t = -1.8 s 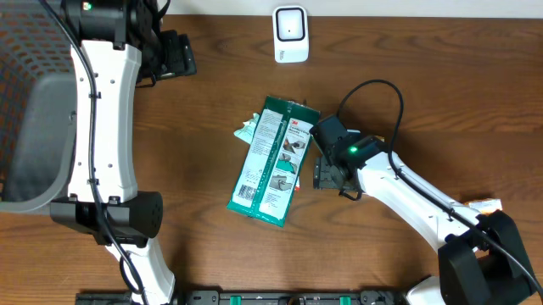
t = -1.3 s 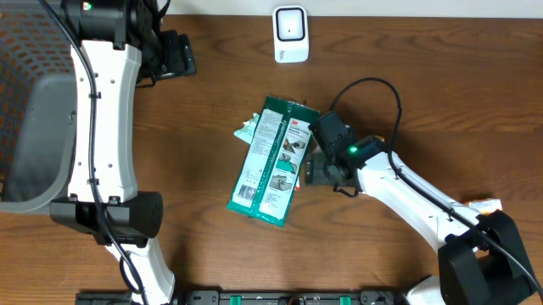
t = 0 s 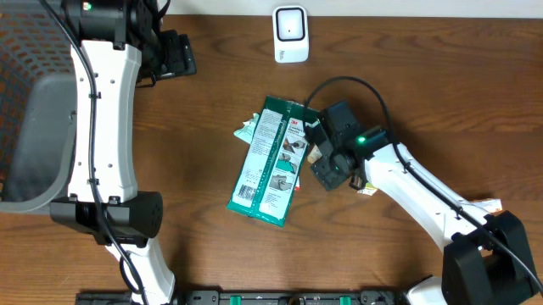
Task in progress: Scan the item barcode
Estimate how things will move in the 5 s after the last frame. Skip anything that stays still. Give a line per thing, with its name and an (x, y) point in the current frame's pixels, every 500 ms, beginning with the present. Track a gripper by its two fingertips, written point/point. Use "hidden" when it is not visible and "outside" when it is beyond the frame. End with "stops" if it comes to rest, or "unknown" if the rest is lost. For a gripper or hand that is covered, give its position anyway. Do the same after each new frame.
small white jar with green lid: (326, 161) (327, 164) (324, 164) (320, 164) (324, 173) (323, 168) stops
robot's right gripper: (320, 175)/(342, 158) (328, 165)/(347, 149) (325, 176)/(342, 159) (319, 176)/(342, 166) (316, 164)/(340, 162) (321, 159)/(358, 169) (332, 190)/(332, 190) (348, 181)/(348, 181) (343, 185)/(343, 185) (340, 182)/(340, 182) (337, 164)/(337, 164)

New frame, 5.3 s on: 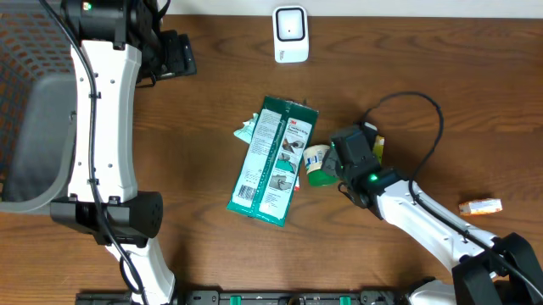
small white jar with green lid: (320, 165) (330, 165) (317, 164) (321, 161) (321, 161) (329, 154) stops
robot's right gripper: (333, 155)/(337, 156) (327, 153)/(357, 153) (318, 177)/(346, 179) (313, 181)/(340, 182) (315, 181)/(334, 183) (336, 170)/(347, 172) (329, 170)/(353, 173) (322, 168)/(348, 168) (323, 167)/(350, 164) (321, 160)/(352, 147) (326, 167)/(350, 149)

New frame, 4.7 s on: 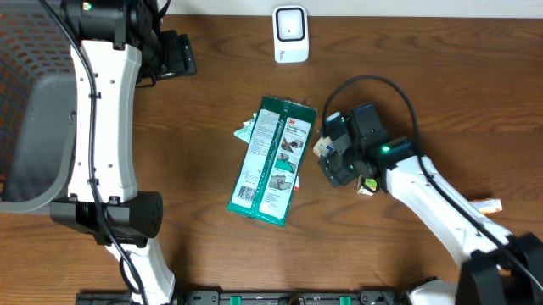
small white jar with green lid: (331, 154) (329, 153) (327, 152) (326, 152) (325, 152) (325, 153) (329, 160) (334, 169) (338, 180) stops
robot's right gripper: (325, 169)/(350, 151) (327, 167)/(351, 149) (321, 168)/(348, 156) (320, 167)/(345, 157) (317, 168)/(341, 158) (319, 169)/(339, 161) (327, 170)/(350, 163) (331, 179)/(354, 174) (319, 182)/(356, 173) (322, 186)/(359, 178) (323, 193)/(353, 185)

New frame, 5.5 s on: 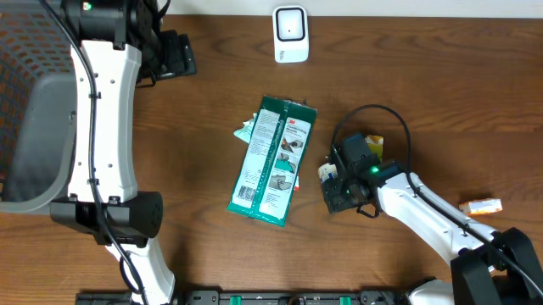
small white jar with green lid: (334, 184) (336, 180) (339, 187) (343, 208) (345, 218) (345, 221) (345, 223) (344, 223) (344, 222) (341, 223) (341, 218)
robot's right gripper: (326, 199)/(351, 193) (331, 196)/(354, 191) (331, 205)/(355, 200) (336, 225)/(360, 222) (336, 226)/(360, 222) (325, 217)/(366, 210) (334, 188)/(378, 179) (342, 226)/(379, 226) (338, 235)/(367, 236) (327, 228)/(354, 226) (325, 211)/(349, 209)

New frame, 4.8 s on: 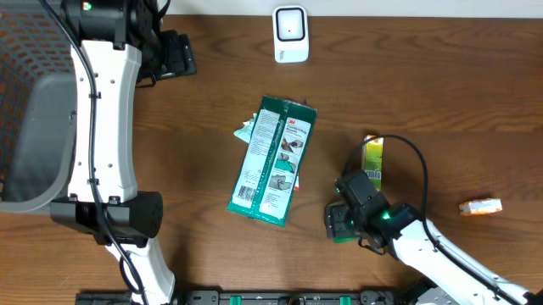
small white jar with green lid: (342, 222) (339, 210) (336, 212) (337, 209) (339, 205) (336, 202) (328, 197) (328, 197) (328, 197) hidden (328, 197)
robot's right gripper: (326, 220)/(354, 217) (321, 205)/(351, 201) (326, 224)/(357, 221) (330, 225)/(355, 224) (333, 217)/(357, 214) (328, 200)/(353, 197) (314, 197)/(355, 191) (313, 169)/(355, 166) (313, 184)/(341, 185) (309, 220)/(309, 220) (320, 246)/(320, 246)

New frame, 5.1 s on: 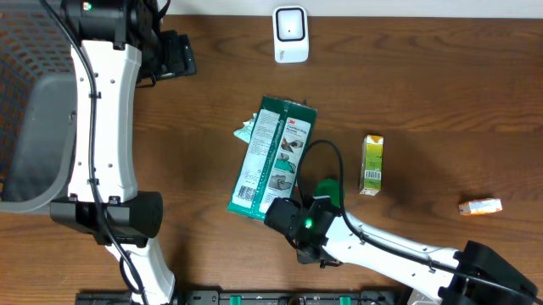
small white jar with green lid: (328, 197) (328, 197) (328, 197) (329, 195) (330, 190) (334, 184) (334, 182) (333, 182) (333, 182) (333, 184) (329, 175)
robot's right gripper: (323, 249)/(323, 249) (320, 240)/(320, 240) (316, 244)/(316, 244) (319, 231)/(319, 231) (320, 211)/(320, 211) (314, 213)/(318, 210) (316, 204)/(356, 199) (315, 201)/(350, 199) (318, 194)/(350, 192) (320, 193)/(344, 191) (320, 192)/(342, 189)

